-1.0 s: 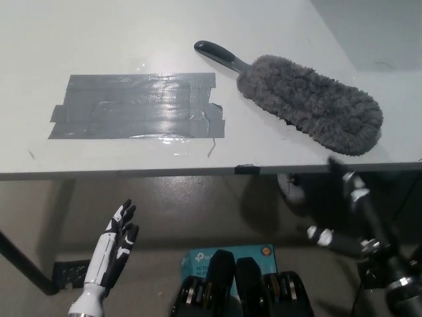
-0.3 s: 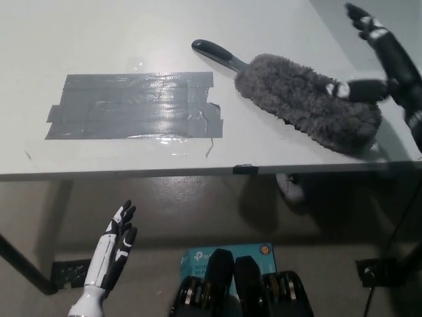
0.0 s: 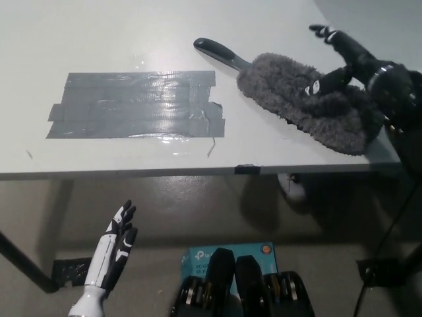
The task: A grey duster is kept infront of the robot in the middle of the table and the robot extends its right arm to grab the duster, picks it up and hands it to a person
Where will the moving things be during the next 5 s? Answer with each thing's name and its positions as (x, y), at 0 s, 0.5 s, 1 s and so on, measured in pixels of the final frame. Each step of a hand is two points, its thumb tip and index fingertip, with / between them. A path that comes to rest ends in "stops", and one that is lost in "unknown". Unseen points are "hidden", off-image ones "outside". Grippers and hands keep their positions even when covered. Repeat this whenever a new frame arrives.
grey fluffy duster: (300, 99) (293, 101) (291, 101) (295, 96) (296, 92) (298, 101) (282, 111) (280, 124) (282, 128) (291, 120) (295, 80)
right robot hand: (305, 92)/(311, 27) (295, 131)/(306, 82) (291, 133)/(309, 88) (307, 117)/(309, 80) (310, 111)/(314, 85) (303, 111)/(313, 87) (282, 125)/(302, 105) (281, 136)/(298, 123) (285, 141)/(302, 132) (294, 132)/(310, 127) (299, 113)/(300, 97)

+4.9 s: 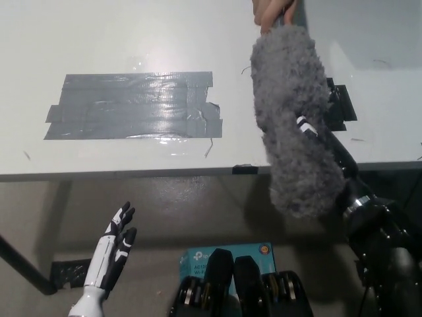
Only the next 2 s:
grey fluffy duster: (295, 107) (295, 5) hidden hidden hidden
left robot hand: (133, 228)/(129, 202) (131, 219)/(126, 192) (130, 218)/(126, 193) (130, 221)/(127, 196) (133, 226)/(129, 199)
right robot hand: (298, 118)/(313, 112) (303, 100)/(266, 55) (333, 149)/(302, 108) (322, 211)/(330, 169) (305, 229)/(323, 190)

